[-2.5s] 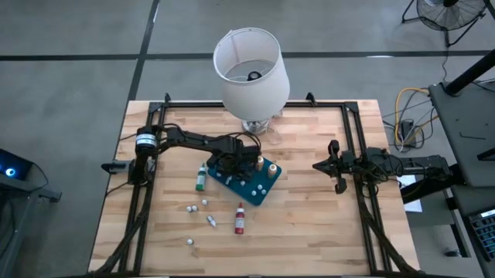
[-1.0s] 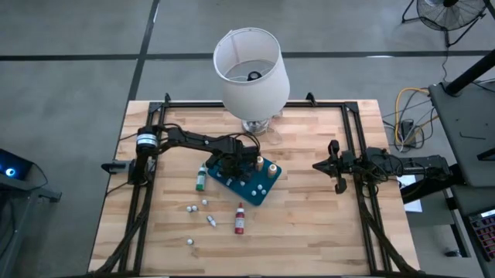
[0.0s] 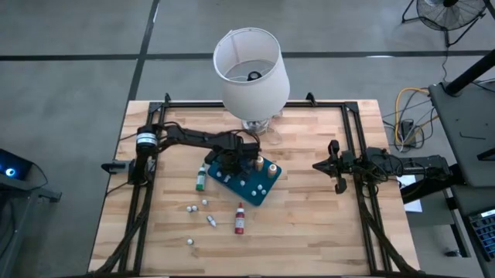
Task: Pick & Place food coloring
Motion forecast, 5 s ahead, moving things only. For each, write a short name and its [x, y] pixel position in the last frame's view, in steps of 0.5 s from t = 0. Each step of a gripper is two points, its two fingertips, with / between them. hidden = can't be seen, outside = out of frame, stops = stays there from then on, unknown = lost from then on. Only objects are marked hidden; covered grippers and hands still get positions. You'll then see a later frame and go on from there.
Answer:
small white-capped food coloring bottle: [227, 178] [228, 171] [230, 173] hidden [247, 203] [237, 216] [228, 229] [223, 240] [225, 242] [227, 244] [230, 245]
robot's left gripper: [232, 173]/[233, 174] [232, 165]/[233, 166] [237, 166]/[238, 167] [257, 182]/[257, 184] [250, 201]/[250, 203] [241, 213]/[241, 215] [229, 229]/[228, 231] [225, 238]/[224, 240] [227, 242]/[226, 243] [230, 244]/[229, 245] [232, 245]/[232, 246]

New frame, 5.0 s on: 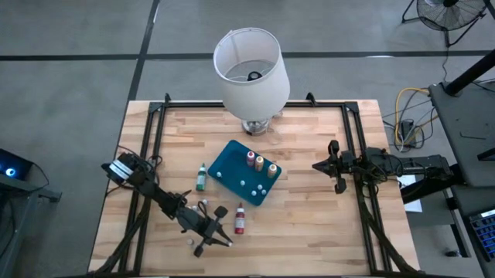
small white-capped food coloring bottle: [230, 245] [232, 245] [235, 245] [237, 246] [237, 247] [241, 249] [244, 251] [248, 249] stops
robot's left gripper: [232, 245]/[232, 246] [235, 247]/[235, 248] [237, 244]/[236, 246] [239, 246]/[238, 248] [240, 247]/[239, 248] [243, 248]/[242, 250] [246, 250]/[246, 252] [251, 249]/[250, 251] [253, 249]/[252, 251] [254, 246]/[251, 253] [251, 243]/[248, 250]

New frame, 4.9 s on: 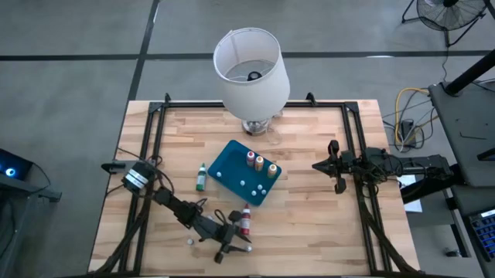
robot's left gripper: [251, 244]/[249, 251] [247, 239]/[244, 246] [247, 236]/[243, 242] [252, 239]/[247, 245] [254, 244]/[249, 250] [253, 246]/[248, 252] [254, 247]/[249, 252] [256, 247]/[251, 253] [255, 247]/[252, 251] [254, 244]/[252, 246] [256, 207]/[255, 208]

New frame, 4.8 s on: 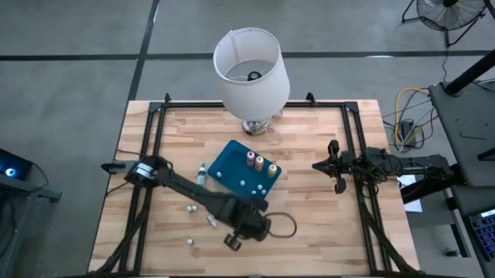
robot's left gripper: [256, 223]/[255, 225] [254, 195]/[253, 197] [246, 185]/[246, 187] [238, 171]/[238, 173] [232, 165]/[232, 166] [236, 160]/[236, 162] [232, 161]/[232, 163] [231, 163]/[230, 165] [230, 166]/[230, 167] stops

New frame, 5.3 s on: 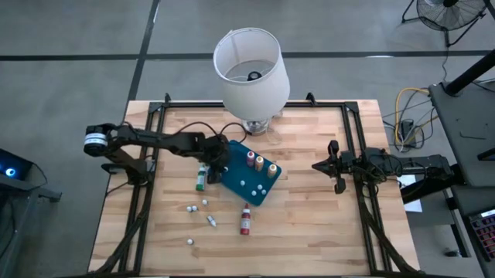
robot's left gripper: [228, 163]/[228, 168] [223, 169]/[222, 174] [220, 185]/[218, 191] [211, 204]/[208, 209] [209, 216]/[205, 221] [215, 220]/[211, 225] [216, 221]/[212, 225] [217, 219]/[214, 223] [217, 218]/[213, 223] [216, 219]/[214, 222] [223, 220]/[221, 223]

